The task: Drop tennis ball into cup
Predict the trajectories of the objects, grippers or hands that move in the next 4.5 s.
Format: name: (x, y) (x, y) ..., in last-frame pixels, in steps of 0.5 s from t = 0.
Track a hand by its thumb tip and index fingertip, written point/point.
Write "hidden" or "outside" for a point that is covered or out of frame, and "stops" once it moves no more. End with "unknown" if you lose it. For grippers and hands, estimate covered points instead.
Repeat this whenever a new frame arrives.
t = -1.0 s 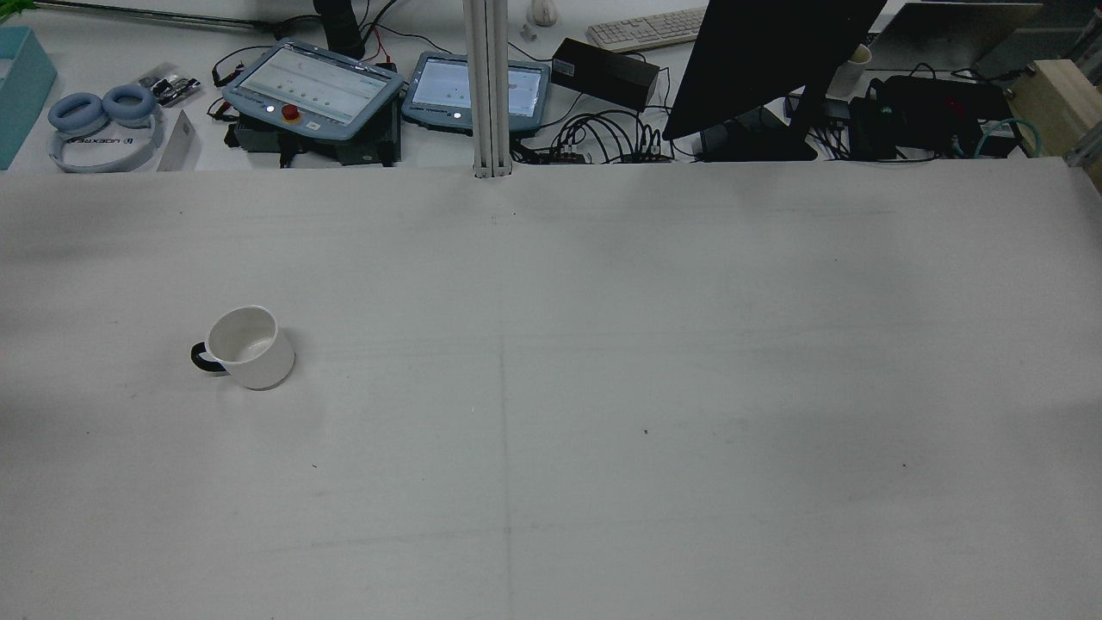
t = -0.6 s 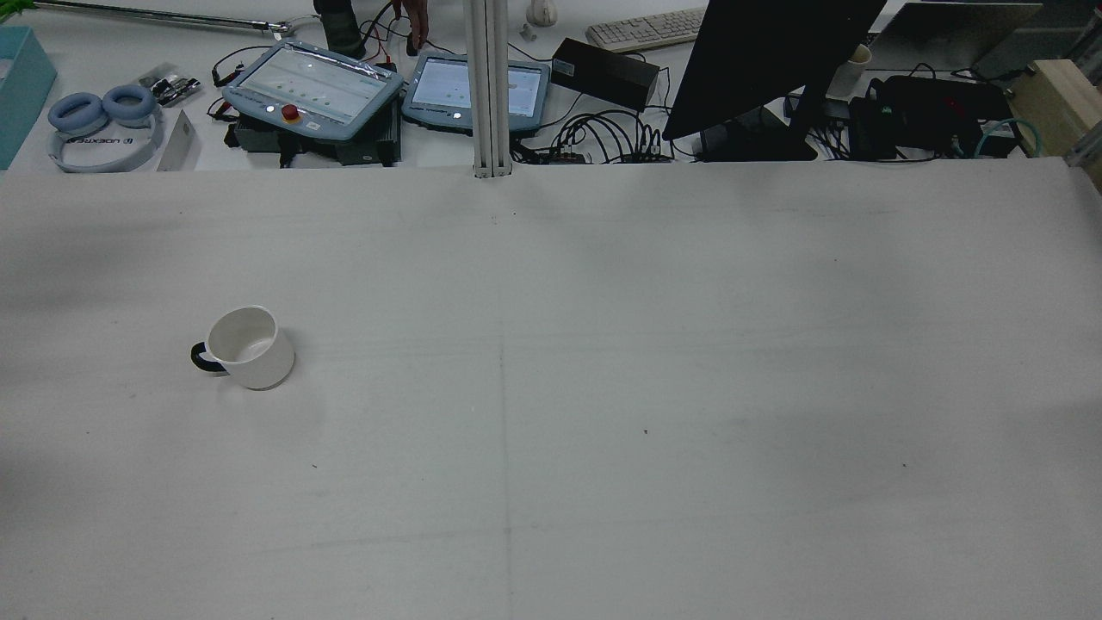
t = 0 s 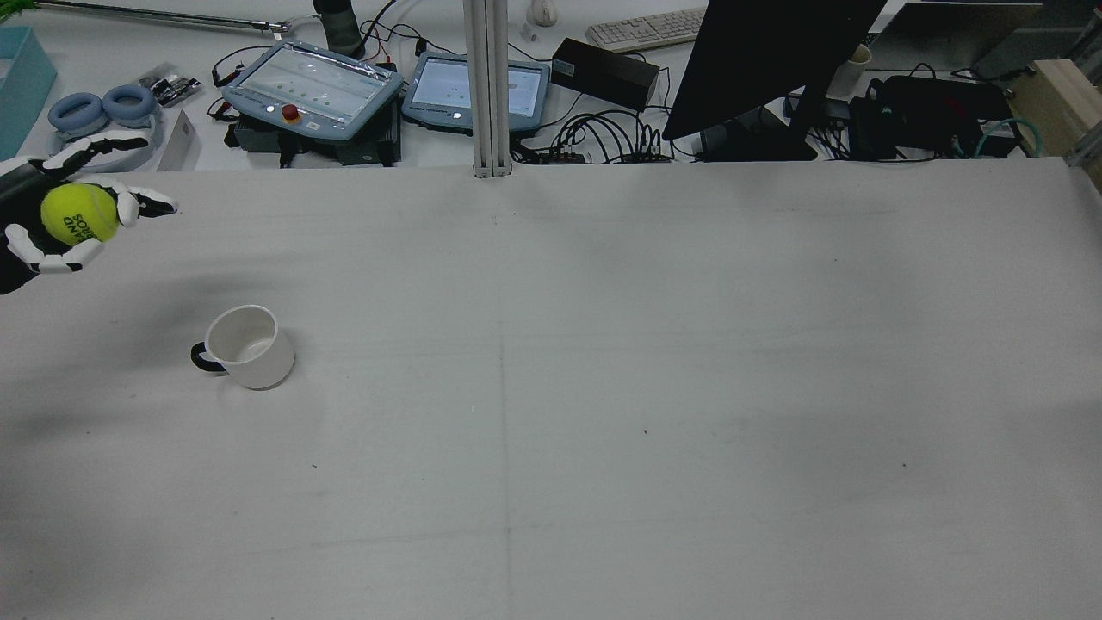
yellow tennis ball: (79, 215) (181, 275) (184, 282) (190, 286) (197, 290) (203, 294) (231, 323) (245, 338) stops
robot hand: (98, 245)/(148, 141) (197, 304)/(246, 209) (200, 310)/(248, 215) (206, 312)/(251, 217) (213, 315)/(255, 219) (220, 317)/(258, 220) (242, 337)/(275, 242) (238, 332)/(263, 238) (196, 293)/(214, 197) (117, 224)/(122, 126)

